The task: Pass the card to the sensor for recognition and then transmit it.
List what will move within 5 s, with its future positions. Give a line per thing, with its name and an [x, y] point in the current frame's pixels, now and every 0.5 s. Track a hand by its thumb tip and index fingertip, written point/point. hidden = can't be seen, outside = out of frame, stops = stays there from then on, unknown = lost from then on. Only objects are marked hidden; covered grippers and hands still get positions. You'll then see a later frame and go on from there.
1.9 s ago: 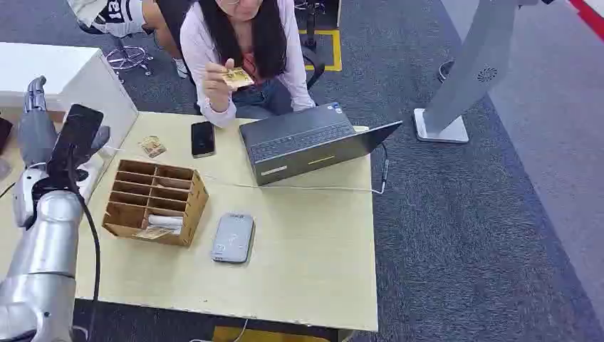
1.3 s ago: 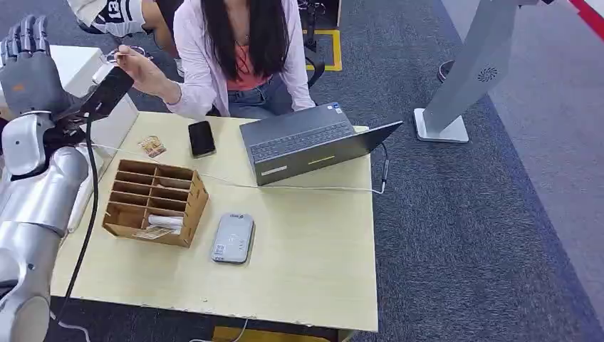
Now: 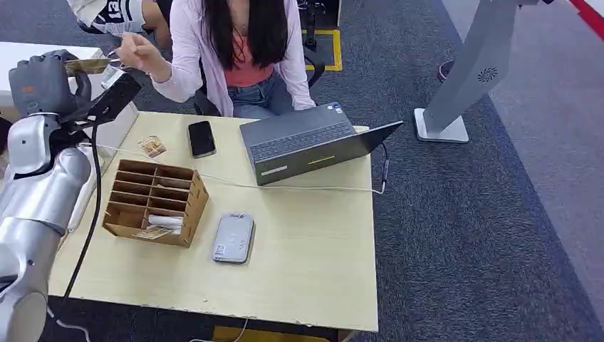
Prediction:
shiny gold card: [87, 66] [135, 105] [192, 148] [204, 165] [215, 182] [221, 199] [220, 215] [205, 199] [183, 161] [160, 122] [172, 120]
robot hand: [80, 72]/[75, 59] [126, 111]/[125, 98] [185, 152]/[181, 141] [196, 169]/[195, 157] [207, 186]/[208, 173] [214, 202]/[216, 189] [212, 220]/[215, 205] [198, 204]/[199, 189] [176, 167]/[174, 152] [153, 129]/[150, 116] [151, 125]/[141, 99]
woman's hand: [126, 36]/[117, 51] [242, 136]/[247, 149] [238, 155]/[240, 163] [238, 157]/[240, 165] [238, 159]/[240, 167] [238, 160]/[241, 168] [238, 160]/[241, 168] [222, 148]/[224, 157] [196, 128]/[196, 138] [169, 108]/[167, 120] [177, 113]/[175, 125]

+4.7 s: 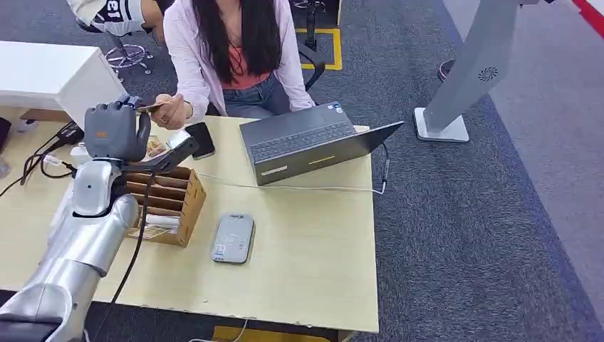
shiny gold card: [151, 107] [186, 128] [221, 150] [225, 154] [225, 156] [257, 129] [261, 121] [258, 122] [256, 124] [249, 134] [236, 153]
robot hand: [144, 114]/[140, 101] [156, 132]/[143, 98] [167, 149]/[146, 94] [191, 206]/[177, 153] [193, 241]/[182, 188] [183, 259]/[172, 205] [162, 259]/[143, 206] [145, 257]/[120, 206] [143, 257]/[117, 206] [145, 254]/[120, 204] [149, 250]/[125, 202]
woman's hand: [159, 100]/[156, 112] [190, 122]/[188, 133] [221, 144]/[220, 153] [225, 145]/[224, 155] [225, 145]/[222, 154] [246, 124]/[249, 129] [246, 117]/[251, 123] [244, 118]/[249, 123] [242, 119]/[247, 125] [238, 126]/[241, 132] [234, 143]/[234, 149]

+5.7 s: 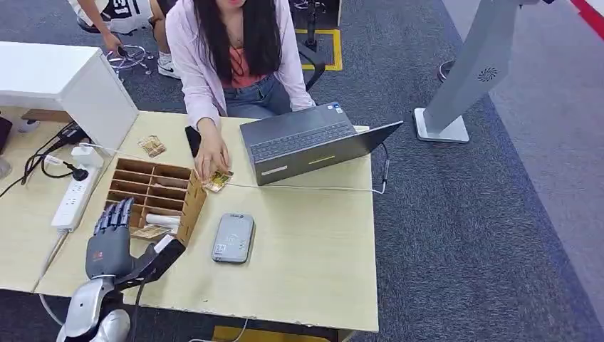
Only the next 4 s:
shiny gold card: [218, 180] [218, 179] [220, 178] [226, 172] stops
tan card: [149, 231] [149, 230] [149, 228] [145, 218] [109, 141] [76, 74] [63, 53] [80, 55] [119, 46]
robot hand: [155, 245]/[132, 199] [142, 232]/[143, 223] [142, 231]/[142, 221] [138, 219]/[137, 209] [102, 142]/[100, 131] [70, 75]/[67, 63] [59, 56]/[54, 42] [67, 60]/[58, 41] [75, 66]/[49, 23]
woman's hand: [227, 165]/[223, 172] [227, 166]/[222, 172] [227, 165]/[217, 176] [229, 163]/[225, 174] [230, 153]/[223, 169] [205, 125]/[195, 143] [103, 50]/[92, 59] [108, 54]/[97, 63] [132, 49]/[117, 59]

